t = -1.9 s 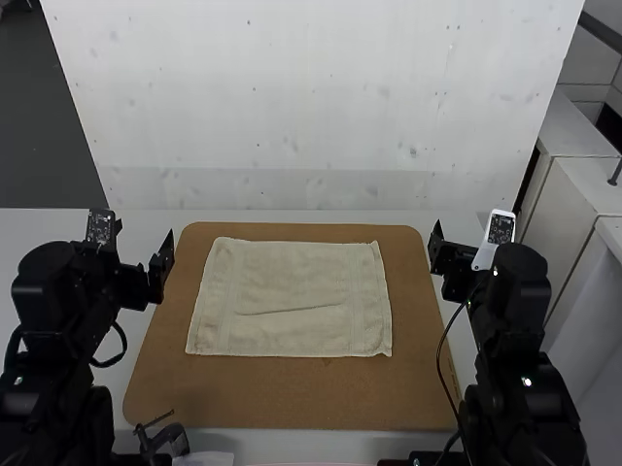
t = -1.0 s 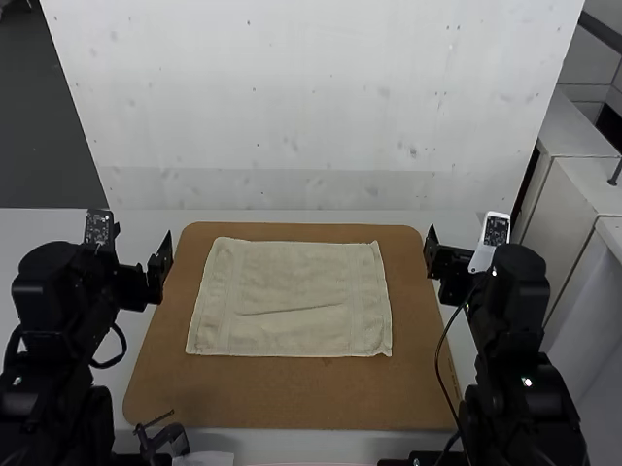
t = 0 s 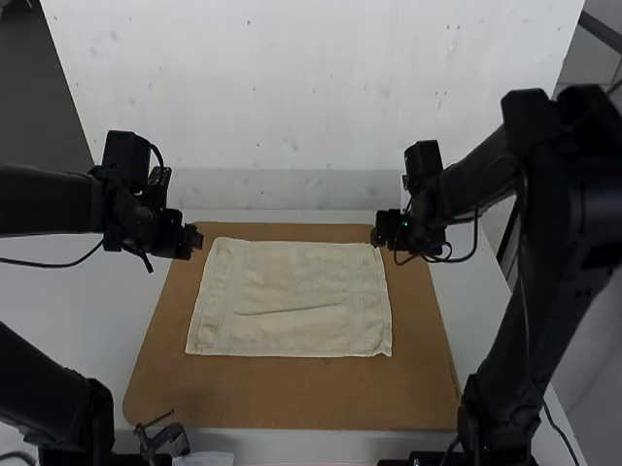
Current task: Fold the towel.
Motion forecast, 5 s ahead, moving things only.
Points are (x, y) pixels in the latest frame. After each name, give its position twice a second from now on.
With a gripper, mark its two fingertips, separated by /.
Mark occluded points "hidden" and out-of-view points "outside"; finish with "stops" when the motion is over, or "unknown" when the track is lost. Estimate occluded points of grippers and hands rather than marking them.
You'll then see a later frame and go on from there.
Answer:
beige towel: (291, 299) (291, 299) (291, 299) (291, 299) (291, 298) (295, 290) (299, 276) (301, 262) (301, 278) (301, 295) (302, 296)
left gripper: (201, 245)/(178, 224) (203, 246)/(181, 226) (207, 250)/(187, 230) (219, 256)/(206, 236) (227, 246)/(220, 237) (224, 236)/(219, 230) (221, 222)/(217, 219) (218, 216)/(214, 213) (217, 249)/(213, 246) (216, 283)/(212, 280) (219, 289)/(213, 282)
right gripper: (373, 242)/(396, 228) (368, 248)/(386, 235) (364, 253)/(375, 243) (364, 254)/(369, 250) (365, 253)/(370, 249) (367, 245)/(372, 241) (370, 232)/(375, 228) (375, 221)/(379, 217) (381, 251)/(385, 247) (387, 281)/(391, 277) (383, 280)/(389, 275)

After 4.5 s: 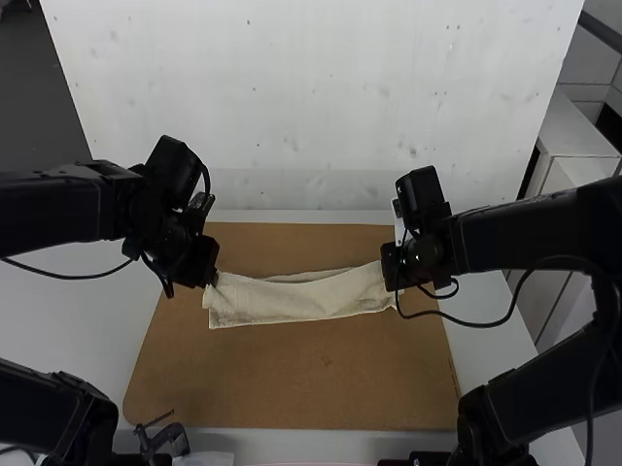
beige towel: (301, 295) (302, 296) (303, 296) (303, 296) (304, 296) (306, 296) (368, 288) (372, 285) (370, 282) (356, 280) (349, 279)
left gripper: (216, 283)/(212, 280) (219, 289)/(213, 282) (221, 294)/(214, 285) (224, 266)/(209, 248) (216, 247)/(197, 227) (214, 243)/(194, 223) (213, 240)/(193, 221) (213, 240)/(193, 221) (213, 240)/(193, 221) (209, 247)/(189, 228) (207, 251)/(188, 232)
right gripper: (387, 281)/(391, 277) (383, 280)/(389, 275) (379, 279)/(387, 273) (374, 269)/(394, 256) (380, 285)/(394, 274) (384, 283)/(390, 281) (446, 282)/(452, 279) (422, 269)/(428, 266) (385, 262)/(391, 259) (334, 267)/(340, 264) (318, 266)/(324, 263)

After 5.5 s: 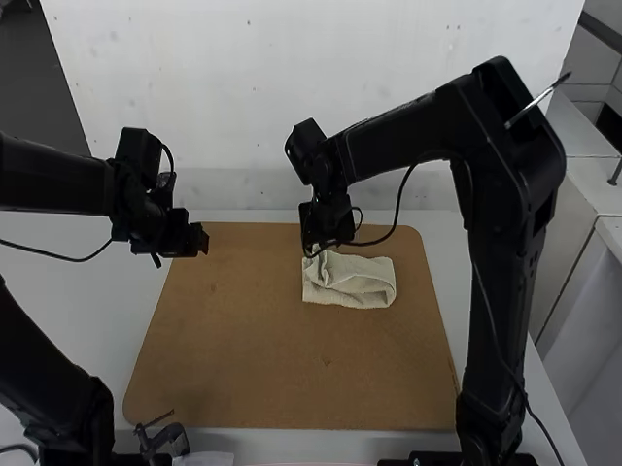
left gripper: (206, 253)/(187, 234) (206, 256)/(187, 236) (205, 251)/(186, 231) (207, 250)/(187, 231) (207, 251)/(187, 231) (205, 250)/(185, 230) (201, 240)/(177, 220) (196, 223)/(165, 206) (182, 199)/(140, 189) (157, 181)/(106, 180) (145, 187)/(91, 189)
right gripper: (316, 252)/(322, 249) (322, 272)/(328, 269) (311, 277)/(317, 274) (303, 278)/(309, 273) (322, 249)/(337, 236) (388, 218)/(415, 213) (431, 195)/(470, 203) (460, 182)/(508, 196) (465, 184)/(515, 197) (462, 191)/(514, 204) (458, 200)/(509, 213)

